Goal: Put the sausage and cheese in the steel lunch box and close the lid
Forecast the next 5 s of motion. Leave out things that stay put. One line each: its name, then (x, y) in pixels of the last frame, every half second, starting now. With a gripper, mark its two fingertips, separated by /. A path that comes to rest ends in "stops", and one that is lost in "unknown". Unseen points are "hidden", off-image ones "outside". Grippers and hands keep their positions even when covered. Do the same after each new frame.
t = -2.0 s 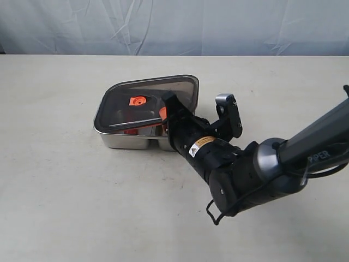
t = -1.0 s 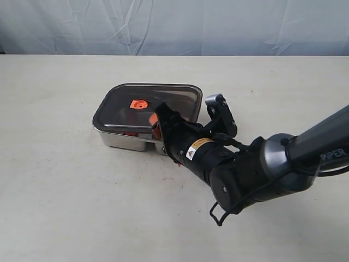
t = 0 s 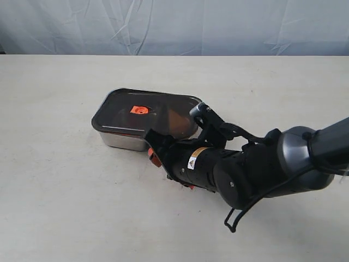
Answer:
robot's left gripper: outside outside outside outside (78, 98)/(79, 98) (107, 103)/(107, 104) (112, 108)/(113, 109) (116, 115)/(116, 115) (117, 118)/(117, 118) (117, 118)/(117, 118) (116, 134)/(116, 134)
robot's right gripper: (152, 151)/(170, 164) (150, 154)/(170, 165) (173, 192)/(182, 192) (196, 139)/(197, 139) (194, 105)/(194, 105) (198, 121)/(198, 121) (191, 129)/(191, 129) (182, 130)/(182, 130) (180, 132)/(180, 132) (179, 132)/(179, 132) (178, 121)/(178, 121)

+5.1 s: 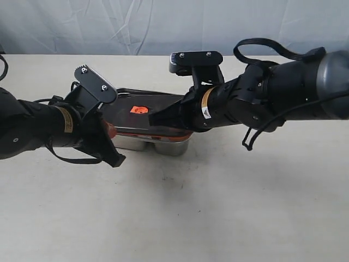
robot's left gripper: (116, 134)/(116, 134) (119, 130)/(119, 130) (114, 109)/(114, 109) (114, 109)/(114, 109) (114, 117)/(115, 117) (114, 119)/(115, 119) (118, 144)/(118, 144) (118, 147)/(118, 147) (126, 106)/(126, 107) (125, 98)/(125, 98) (128, 102)/(128, 102)
robot's right gripper: (178, 119)/(179, 119) (195, 125)/(195, 125) (192, 133)/(192, 133) (186, 136)/(186, 136) (182, 137)/(182, 137) (178, 116)/(178, 116) (179, 136)/(179, 136) (178, 135)/(178, 135) (173, 112)/(173, 112) (183, 99)/(184, 99) (179, 104)/(179, 104)

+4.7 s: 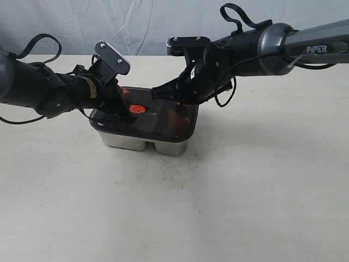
robot's left gripper: (129, 103)/(129, 103) (119, 98)/(119, 98) (120, 107)/(120, 107) (100, 138)/(100, 138) (58, 150)/(58, 150) outside outside outside outside stops
robot's right gripper: (179, 103)/(179, 103) (179, 101)/(179, 101) (171, 107)/(171, 107) (167, 137)/(168, 137) (136, 169)/(136, 168) (139, 244)/(139, 244) (123, 236)/(123, 235) (115, 228)/(115, 228) (112, 226)/(112, 225) (99, 191)/(99, 191) (236, 3)/(236, 3)

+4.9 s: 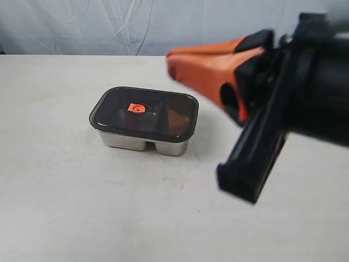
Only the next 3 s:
robot's right gripper: (169, 67)/(169, 67) outside outside stops

